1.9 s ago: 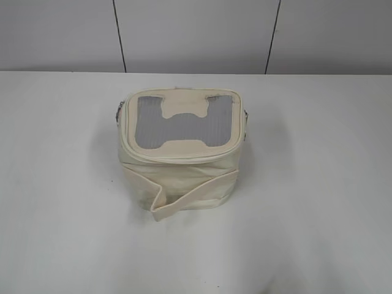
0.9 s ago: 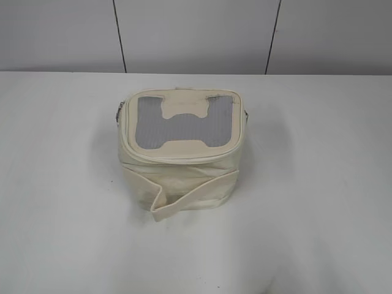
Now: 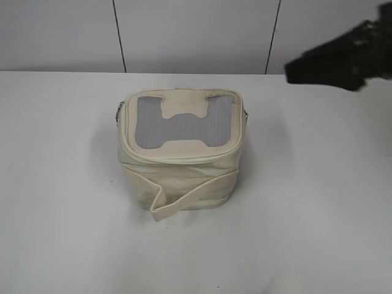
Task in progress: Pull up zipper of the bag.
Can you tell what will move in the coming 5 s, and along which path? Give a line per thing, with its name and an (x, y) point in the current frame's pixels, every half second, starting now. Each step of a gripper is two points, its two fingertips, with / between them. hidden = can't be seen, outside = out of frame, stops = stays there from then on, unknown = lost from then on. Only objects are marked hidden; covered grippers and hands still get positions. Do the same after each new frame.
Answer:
metal ring zipper pull: (119, 113) (119, 113) (117, 114) (116, 115) (115, 115) (116, 115) (115, 114) (116, 113) (113, 126) (108, 143) (147, 159)
robot's left gripper: outside outside outside (3, 88)/(15, 90) (67, 82)/(71, 86) (97, 95)/(103, 114) (108, 109)/(113, 129) (121, 121)/(122, 126) (109, 123)/(109, 123) (104, 157)/(104, 157) (143, 188)/(143, 188)
robot's right gripper: (288, 71)/(302, 62) (169, 66)/(178, 59) (154, 94)/(161, 89) (159, 97)/(160, 96) (159, 97)/(160, 96) (159, 97)/(160, 96) (158, 97)/(159, 96) (158, 96)/(159, 96) (158, 96)/(159, 96) (157, 94)/(158, 94) (157, 93)/(158, 93)

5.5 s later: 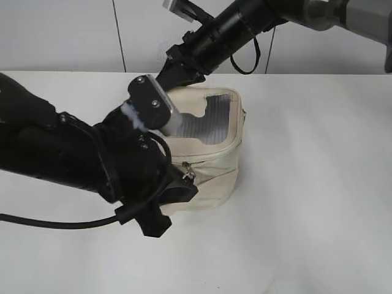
metal ring zipper pull: (244, 123) (244, 123) (244, 123) (244, 123) (244, 123) (243, 123) (243, 124) (244, 124) (249, 131) (239, 161) (199, 174)
robot's left gripper: (194, 191)/(196, 196) (105, 138)/(118, 152) (180, 65)/(186, 73) (203, 75)/(211, 82) (199, 95)/(206, 102) (199, 101)/(200, 102) (199, 101)/(200, 102) (199, 101)/(200, 102) (199, 101)/(200, 102) (200, 101)/(201, 102) (202, 100)/(203, 101)
robot's right gripper: (156, 89)/(162, 90) (228, 50)/(237, 53) (283, 103)/(295, 103) (274, 124)/(290, 123) (271, 132)/(287, 131) (261, 129)/(276, 123) (233, 133)/(248, 126) (233, 133)/(236, 131) (249, 139)/(249, 139) (247, 178)/(247, 177) (172, 202)/(173, 201)

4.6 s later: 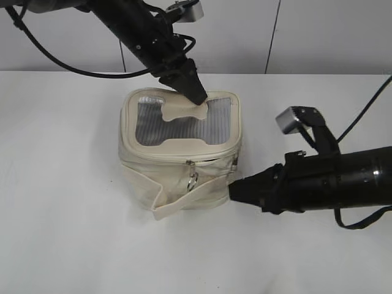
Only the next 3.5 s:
metal ring zipper pull: (192, 178) (182, 175) stops
metal ring zipper pull: (235, 171) (185, 175) (189, 175) stops
robot's left gripper: (201, 100)/(202, 101) (201, 100)/(203, 100) (174, 55)/(183, 57) (80, 35)/(94, 38) outside outside stops
robot's right gripper: (234, 192)/(235, 192) (171, 200)/(173, 199) (251, 202)/(272, 202) (339, 160)/(369, 163) outside outside stops

